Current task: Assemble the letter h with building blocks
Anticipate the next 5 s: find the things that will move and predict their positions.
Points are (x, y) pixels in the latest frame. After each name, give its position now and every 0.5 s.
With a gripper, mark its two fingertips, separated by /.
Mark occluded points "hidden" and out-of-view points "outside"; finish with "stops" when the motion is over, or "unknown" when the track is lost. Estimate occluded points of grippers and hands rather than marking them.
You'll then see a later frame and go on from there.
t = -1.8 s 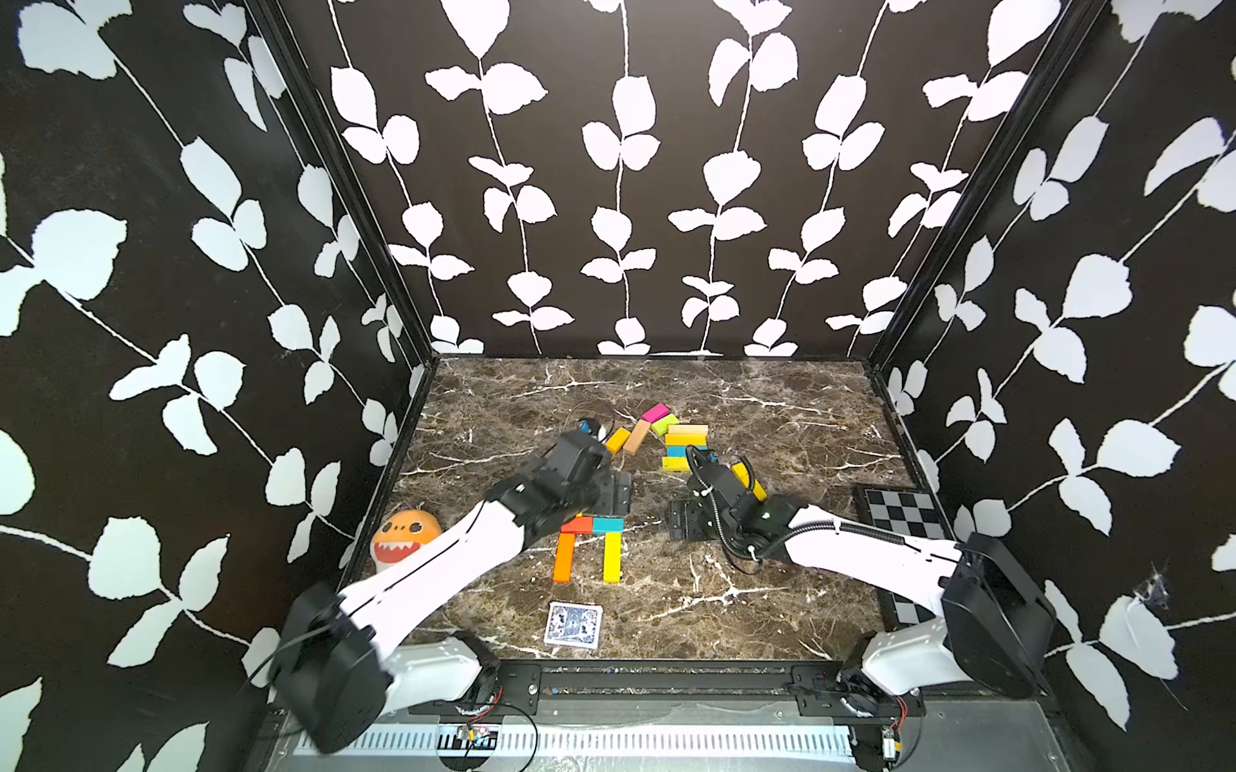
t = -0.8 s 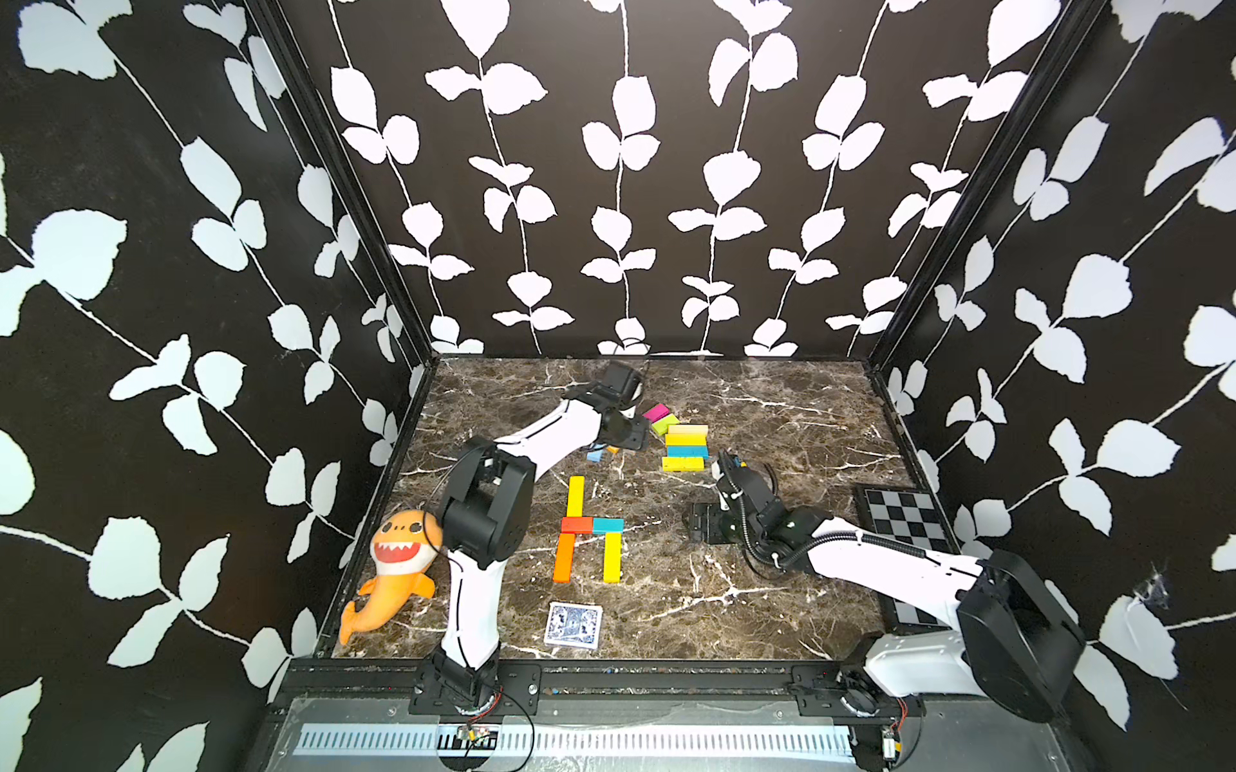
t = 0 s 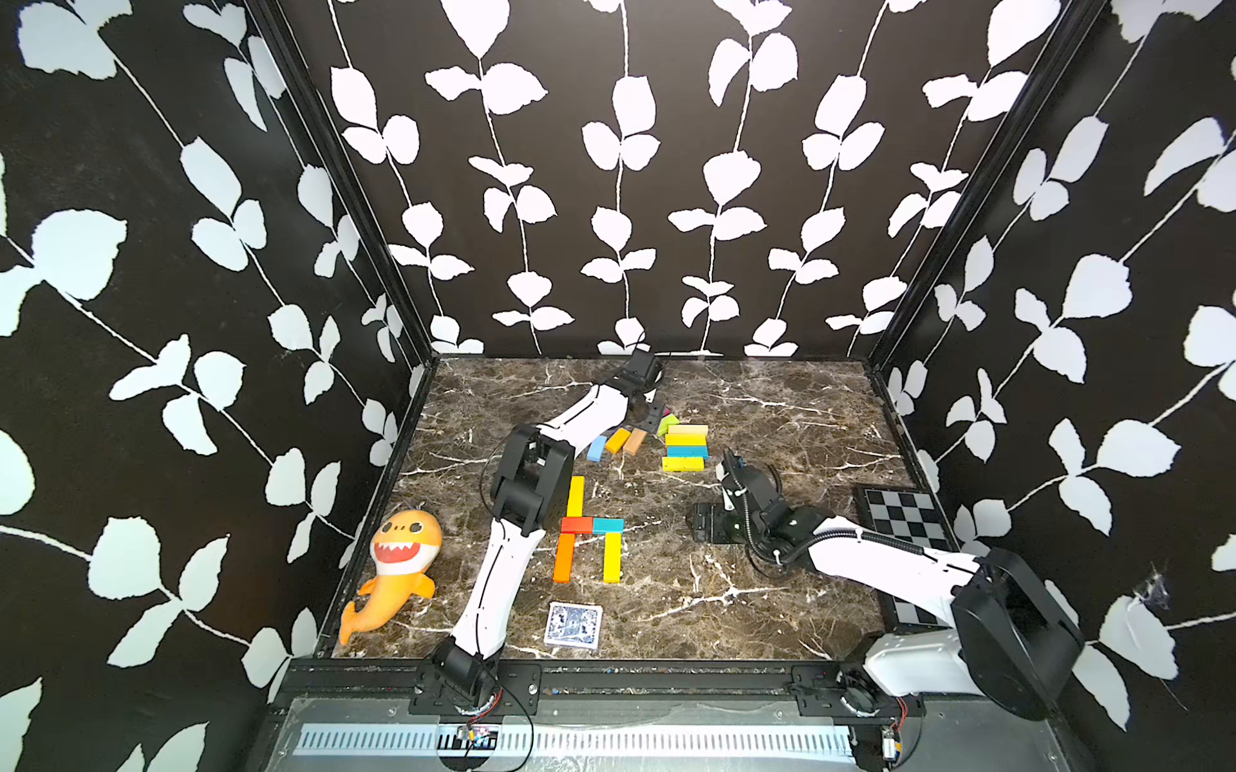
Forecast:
tan wooden block: (633, 440) (635, 440) (641, 445) (649, 470) (649, 493) (644, 494) stops
robot's left gripper: (633, 414)/(656, 421) (634, 427)/(654, 435) (641, 428)/(653, 434) (650, 444)/(663, 447) (641, 479)/(653, 480) (638, 481)/(650, 481) (632, 479)/(653, 480) (636, 453)/(677, 454) (623, 483)/(667, 488) (592, 486)/(637, 494) (572, 494)/(620, 503)
robot's right gripper: (687, 518)/(725, 521) (693, 511)/(731, 515) (698, 510)/(736, 514) (703, 510)/(742, 515) (705, 512)/(743, 517) (710, 514)/(748, 520) (713, 512)/(751, 519) (715, 508)/(754, 515) (694, 497)/(734, 502) (605, 456)/(644, 446) (598, 461)/(633, 442)

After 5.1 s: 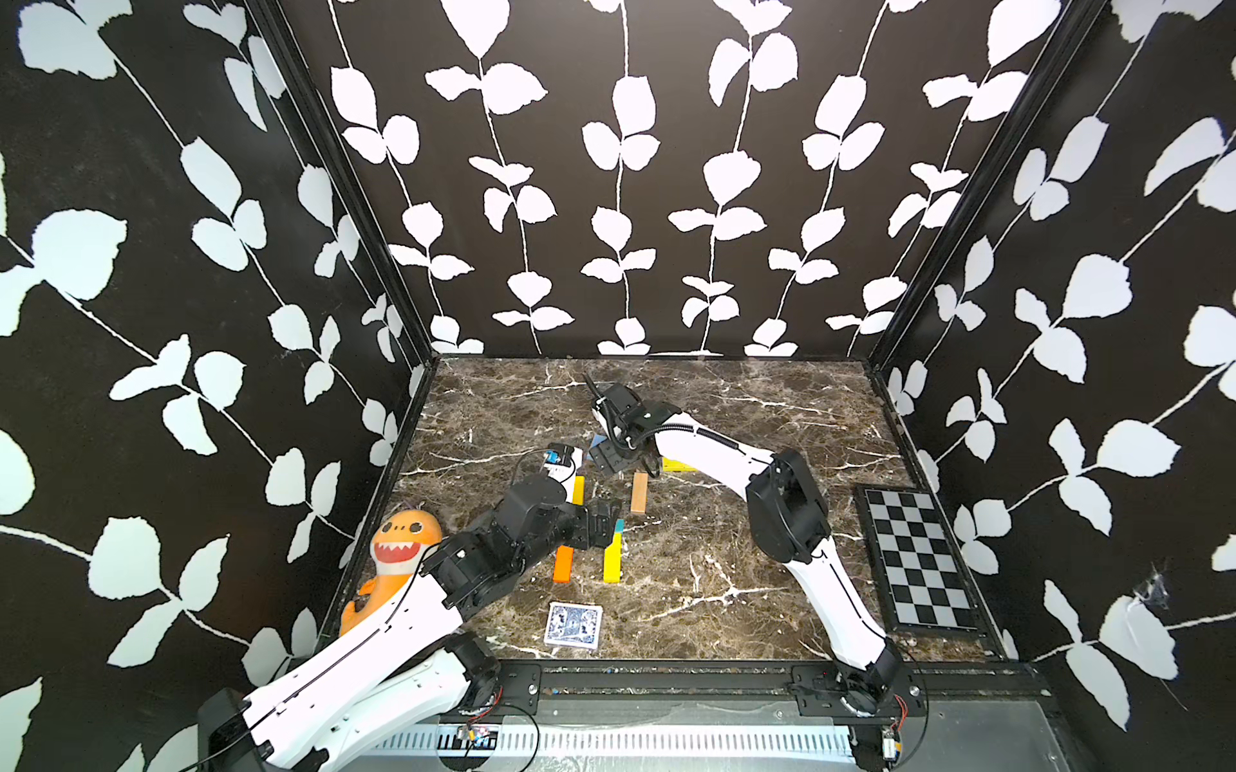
robot's left gripper: (571, 495)/(618, 504) (568, 496)/(616, 505) (566, 496)/(614, 505) (565, 497)/(612, 505) (560, 494)/(608, 502) (547, 488)/(596, 494) stops
robot's right gripper: (600, 463)/(633, 445) (605, 456)/(637, 441) (600, 450)/(630, 436) (604, 448)/(628, 439) (610, 432)/(637, 429) (624, 500)/(656, 501) (627, 520)/(659, 528) (624, 520)/(657, 528) (623, 516)/(661, 525) (629, 521)/(671, 517) (629, 533)/(657, 524)

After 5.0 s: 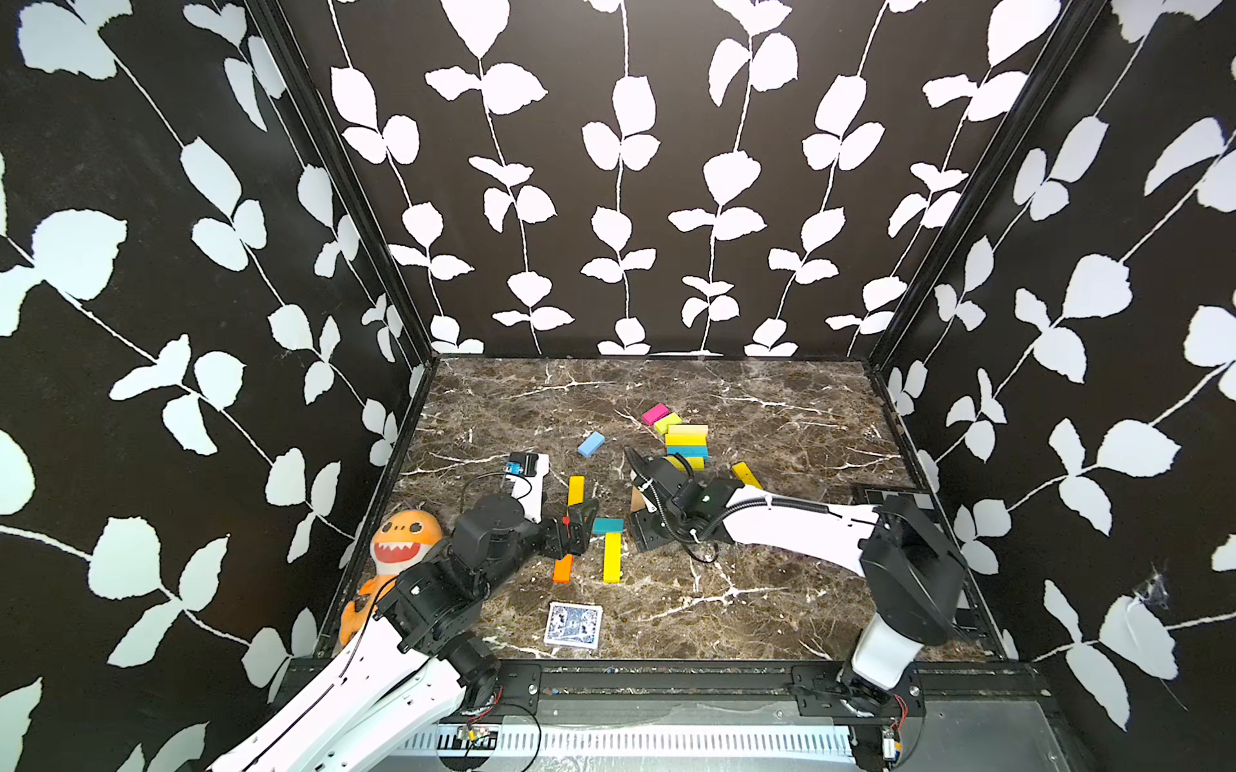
robot's right gripper: (629, 533)/(657, 524) (643, 523)/(647, 521) (635, 526)/(659, 518) (637, 514)/(659, 506) (640, 529)/(662, 518) (634, 544)/(665, 531) (634, 564)/(668, 548) (653, 542)/(688, 532) (627, 538)/(662, 526) stops

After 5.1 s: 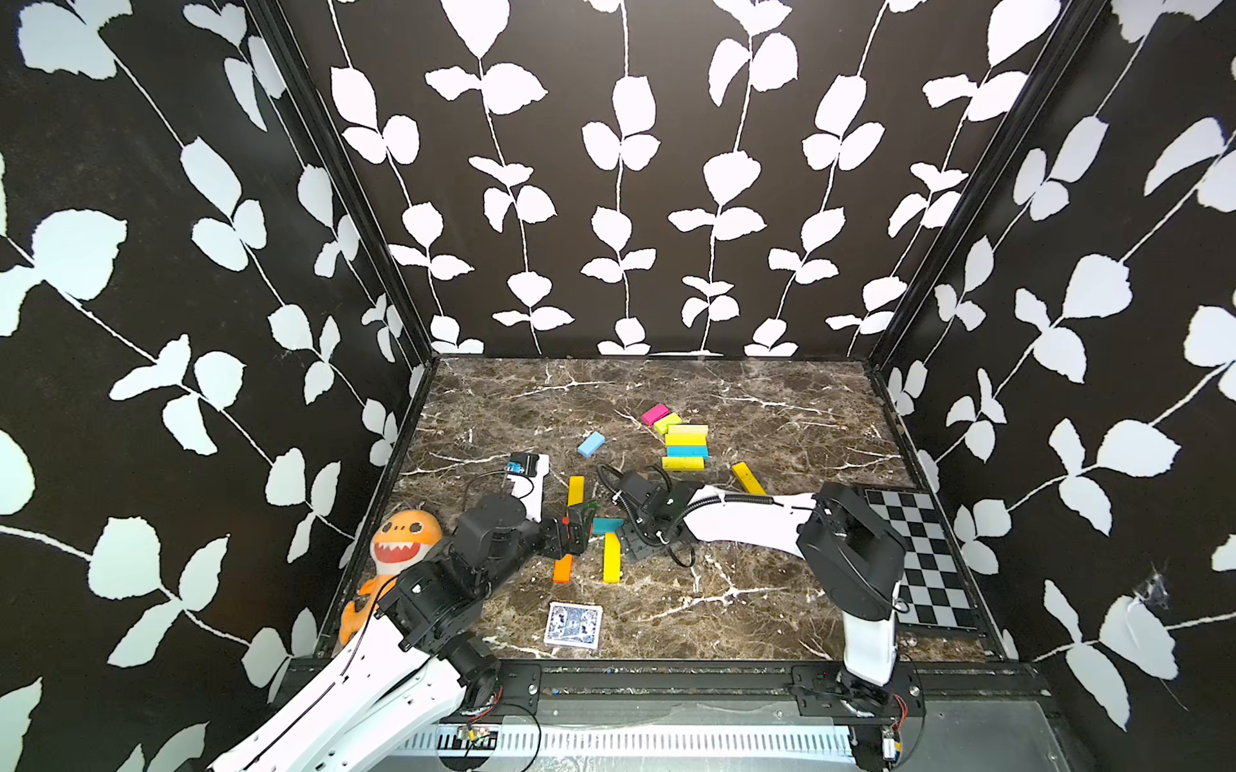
robot's right gripper: (626, 546)/(659, 532) (630, 541)/(657, 531) (653, 523)/(681, 519) (655, 528)/(683, 526) (654, 511)/(692, 511) (650, 513)/(691, 516) (646, 536)/(688, 538) (652, 536)/(688, 540) (657, 539)/(688, 541) (650, 533)/(676, 534) (630, 531)/(656, 533)

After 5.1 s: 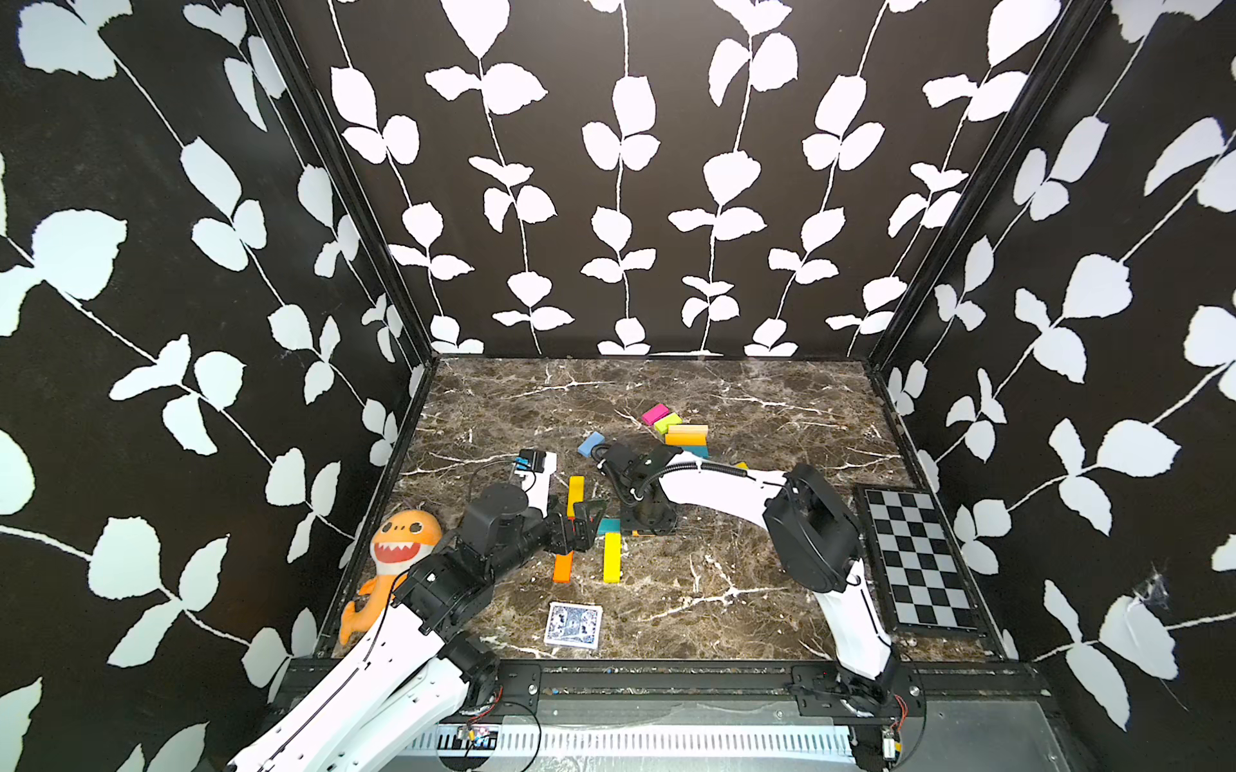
robot's left gripper: (560, 499)/(603, 505) (559, 498)/(603, 505) (559, 498)/(603, 504) (559, 498)/(602, 504) (559, 499)/(603, 505) (559, 499)/(603, 505) (559, 499)/(603, 505) (554, 499)/(600, 500) (578, 466)/(618, 455) (581, 454)/(618, 445) (591, 441)/(624, 436)
robot's right gripper: (630, 532)/(656, 533) (630, 529)/(656, 530) (628, 524)/(661, 527) (624, 518)/(662, 520) (624, 496)/(661, 498) (629, 502)/(663, 502) (627, 499)/(664, 498) (631, 448)/(672, 449) (660, 502)/(698, 502) (675, 500)/(714, 500) (685, 498)/(723, 499)

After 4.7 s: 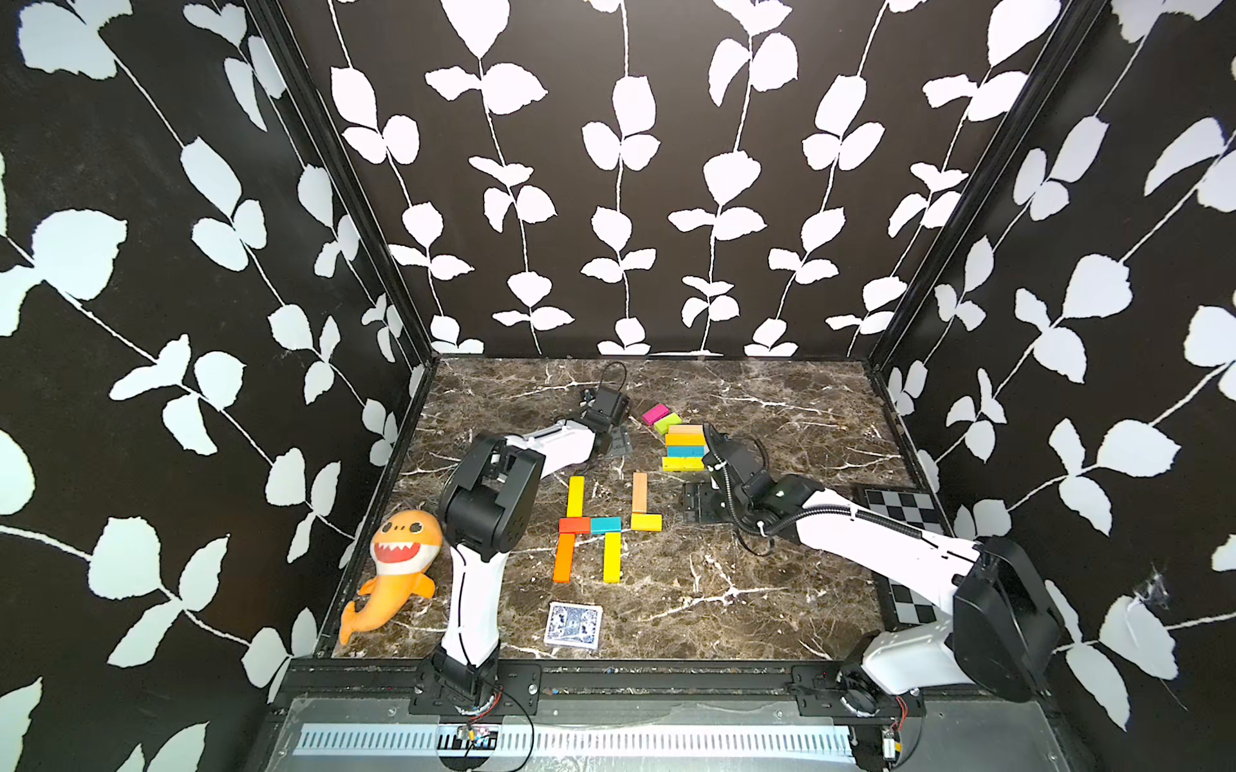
robot's left gripper: (585, 450)/(619, 442) (594, 436)/(626, 434) (602, 434)/(626, 435) (651, 468)/(679, 474) (680, 543)/(707, 555) (687, 549)/(716, 566) (671, 506)/(716, 529) (615, 487)/(664, 509) (597, 484)/(647, 506) (590, 486)/(640, 508) (582, 487)/(633, 508)
robot's right gripper: (680, 500)/(718, 500) (686, 498)/(725, 500) (695, 493)/(734, 498) (716, 491)/(754, 501) (750, 475)/(788, 493) (754, 480)/(792, 498) (734, 500)/(769, 514) (664, 584)/(700, 586) (663, 577)/(702, 576) (674, 555)/(716, 552) (677, 558)/(717, 550)

